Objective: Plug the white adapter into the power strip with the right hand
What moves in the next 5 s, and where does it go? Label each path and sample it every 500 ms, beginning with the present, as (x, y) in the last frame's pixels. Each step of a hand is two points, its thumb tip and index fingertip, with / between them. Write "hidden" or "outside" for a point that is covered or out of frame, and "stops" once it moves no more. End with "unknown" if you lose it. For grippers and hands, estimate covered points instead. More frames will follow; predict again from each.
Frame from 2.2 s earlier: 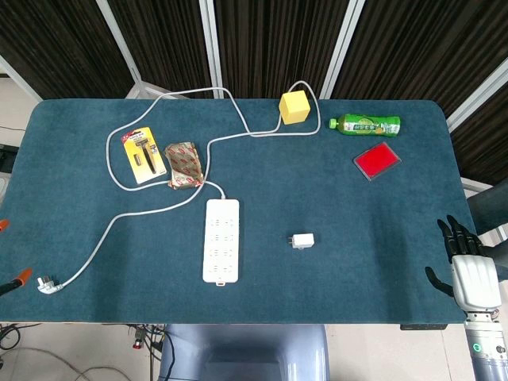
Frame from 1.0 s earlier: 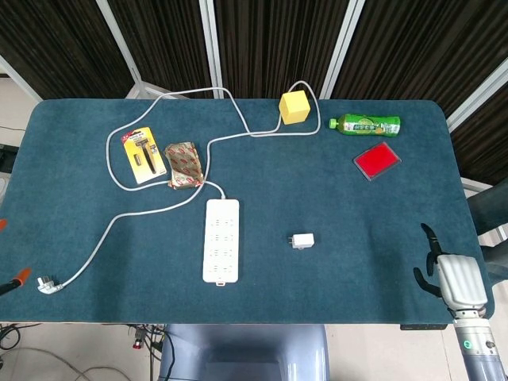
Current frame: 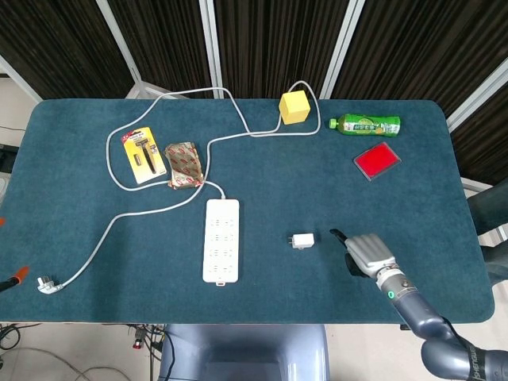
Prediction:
white adapter: (302, 240) (302, 240) (302, 240) (297, 240) (291, 240) stops
right hand: (347, 255)/(331, 231) (337, 261)/(321, 238) (332, 261)/(316, 239) (326, 261)/(309, 239) (319, 262)/(301, 239) (309, 259)/(291, 233) (301, 261)/(288, 214) (288, 257)/(278, 209) (282, 250)/(276, 218) (284, 248)/(280, 226) (283, 248)/(281, 230)

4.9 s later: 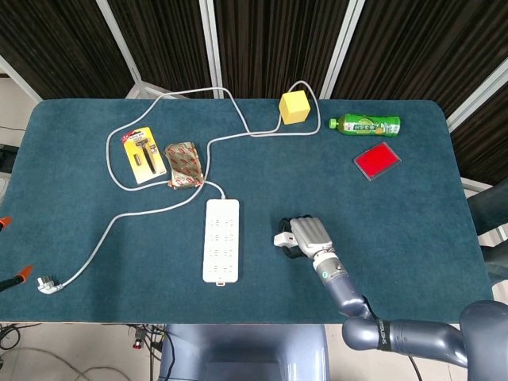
white adapter: (287, 240) (287, 240) (287, 240) (285, 237) (282, 232) (272, 226) (247, 220) (243, 217) hidden hidden hidden
right hand: (283, 248)/(281, 229) (283, 248)/(281, 231) (283, 248)/(281, 232) (282, 245)/(279, 229) (281, 240)/(276, 224) (273, 235)/(266, 219) (248, 229)/(242, 213) (243, 226)/(237, 210) (239, 226)/(233, 211) (235, 227)/(230, 213) (234, 228)/(229, 214)

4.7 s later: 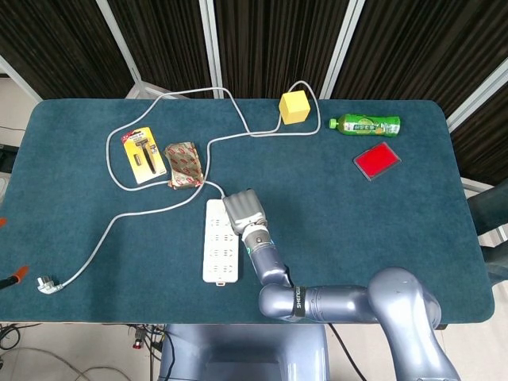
right hand: (235, 228)/(229, 214) (234, 229)/(228, 215) (233, 229)/(228, 215) (233, 229)/(228, 215) (233, 229)/(228, 215) (233, 230)/(227, 216) (231, 232)/(225, 217) (229, 234)/(222, 219) (226, 236)/(220, 221) stops

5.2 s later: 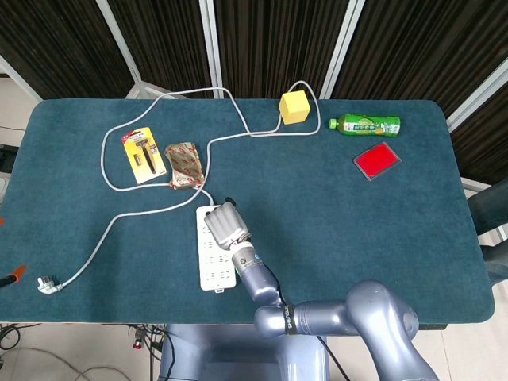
right hand: (224, 237)/(216, 221) (224, 238)/(215, 221) (223, 238)/(214, 221) (224, 239)/(214, 221) (227, 240)/(212, 218) (232, 239)/(210, 208) (253, 229)/(231, 189) (271, 228)/(247, 192) (269, 237)/(244, 207) (255, 244)/(232, 217) (246, 247)/(223, 221)

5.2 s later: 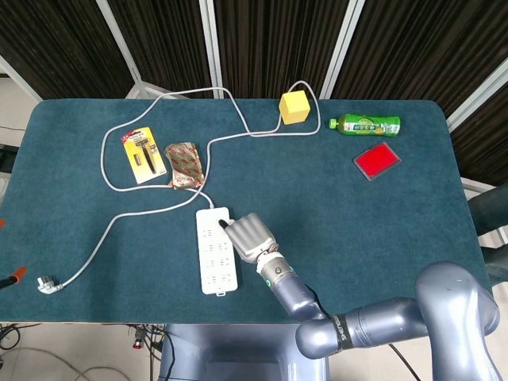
robot's right hand: (244, 239) (241, 241) (241, 241) (242, 241) (239, 243) (238, 245) (242, 245) (246, 246) (247, 248) (249, 250) (244, 243)

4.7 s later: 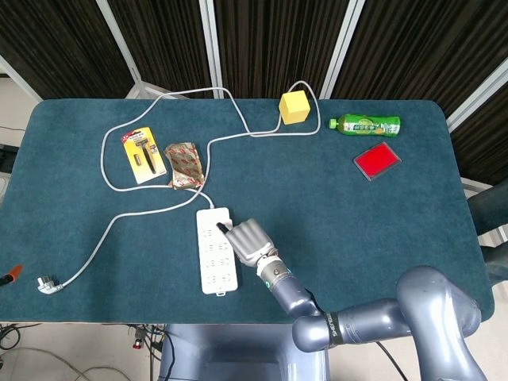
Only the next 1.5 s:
right hand: (243, 251)/(218, 225) (239, 245)/(222, 215) (285, 216)/(278, 163) (376, 234)/(381, 182)

